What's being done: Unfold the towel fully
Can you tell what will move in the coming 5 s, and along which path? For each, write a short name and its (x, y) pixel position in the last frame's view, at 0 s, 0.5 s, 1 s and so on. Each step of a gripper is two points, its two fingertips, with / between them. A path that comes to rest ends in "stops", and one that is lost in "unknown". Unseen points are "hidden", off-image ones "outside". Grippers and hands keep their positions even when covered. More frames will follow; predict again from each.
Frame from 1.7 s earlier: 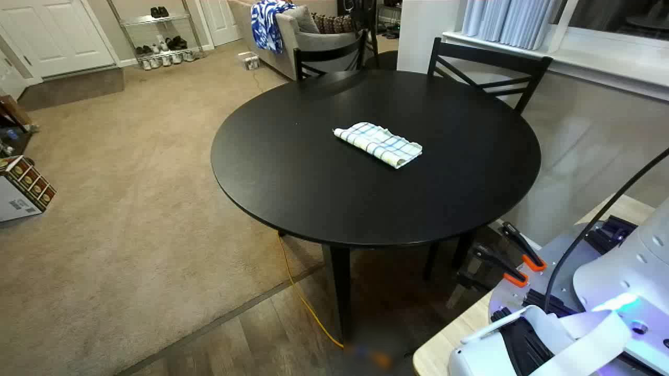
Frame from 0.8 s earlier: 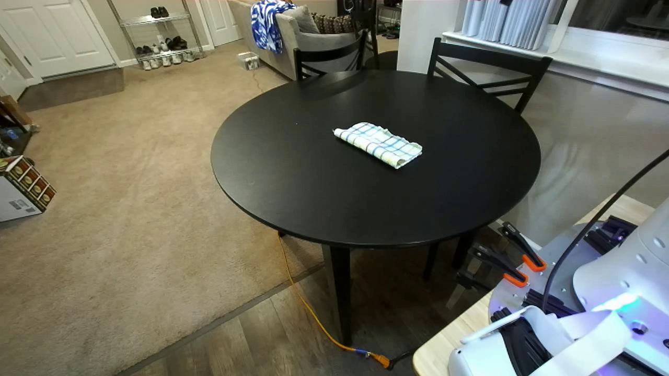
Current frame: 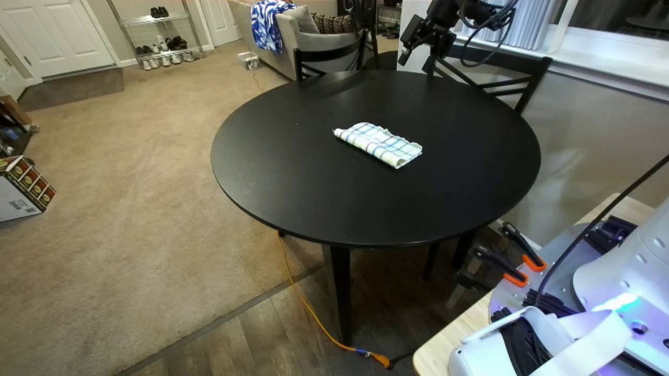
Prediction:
gripper: (424, 71)/(402, 65) (408, 96)/(387, 90) (400, 110)/(382, 101) (401, 114)/(383, 104) (393, 123)/(375, 113) (378, 138)/(360, 130) (378, 129)/(361, 119) (387, 122)/(372, 110) (386, 131)/(371, 121) stops

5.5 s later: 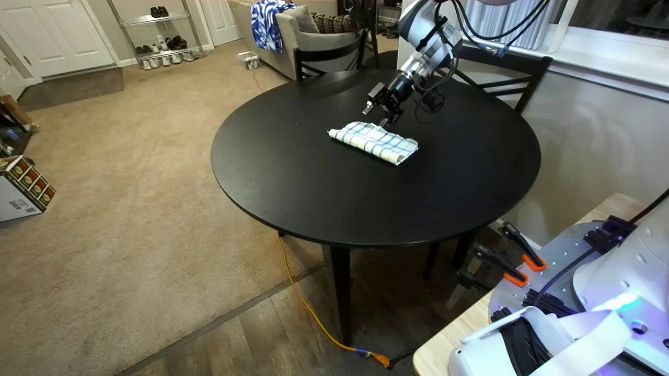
white plaid towel: (375, 142) (375, 142) (374, 140) (371, 134) (367, 125) (369, 130) (371, 134) (374, 142) (377, 151) (384, 166) (385, 168)
gripper: (378, 130)/(365, 116) (376, 131)/(364, 119) (372, 130)/(367, 125) (365, 116)/(365, 116) (355, 102)/(355, 102) (360, 114)/(360, 114) (362, 121)/(362, 121) (369, 123)/(368, 123) (376, 149)/(375, 149) (382, 167)/(375, 166) (394, 156)/(375, 153)

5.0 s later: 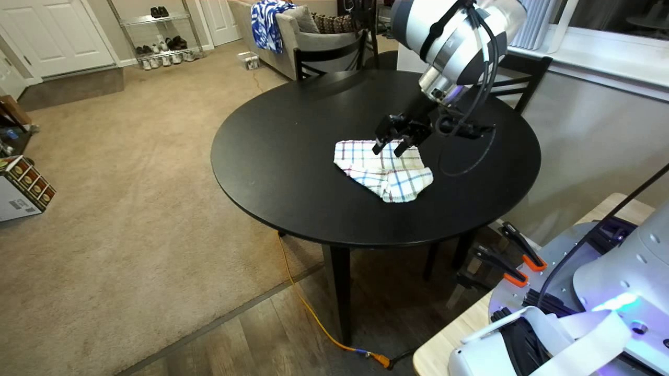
gripper: (394, 156)/(375, 153) (405, 163)/(381, 162) (387, 173)/(366, 169) (381, 172)/(361, 167) (376, 172)/(356, 166) (372, 177)/(354, 172) (365, 180)/(356, 178) (364, 174)/(363, 174) (370, 162)/(359, 160) (378, 146)/(357, 143) (389, 148)/(366, 144)

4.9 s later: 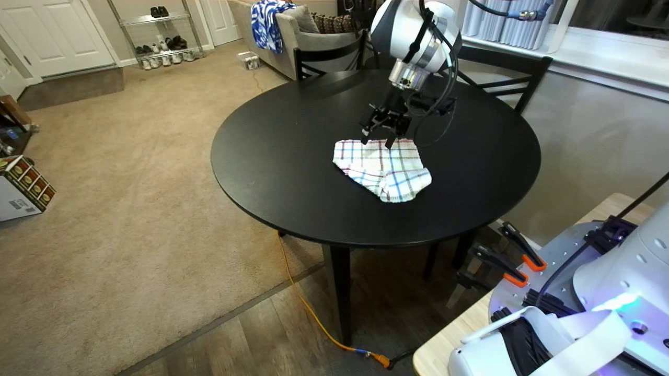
gripper: (387, 148)/(364, 144) (386, 144)/(363, 138) (381, 156)/(357, 151) (376, 154)/(354, 155) (373, 149)/(351, 151) (376, 145)/(354, 146) (376, 147)/(354, 147) (375, 148)/(353, 149) (373, 154)/(352, 156) (367, 155)/(346, 158) (364, 154)/(343, 158)

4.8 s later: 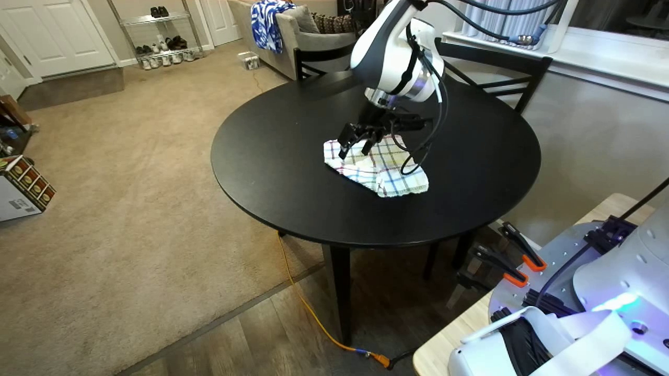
white plaid towel: (377, 165) (377, 165) (377, 165) (375, 167) (371, 171) (369, 173) (368, 173) (366, 174) stops
gripper: (363, 154)/(342, 157) (369, 158)/(350, 163) (374, 159)/(356, 165) (373, 161)/(355, 167) (367, 166)/(349, 172) (364, 168)/(346, 176) (362, 169)/(343, 177) (358, 171)/(340, 180) (352, 175)/(343, 180) (349, 180)/(349, 180) (343, 181)/(343, 181)

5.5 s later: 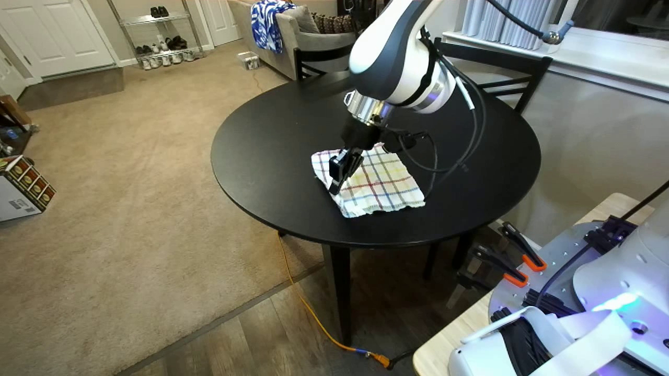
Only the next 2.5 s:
gripper: (333, 192)/(333, 192) (342, 209)/(335, 212) (352, 183)/(336, 186) (362, 158)/(343, 160) (377, 154)/(354, 156) (384, 148)/(359, 153)

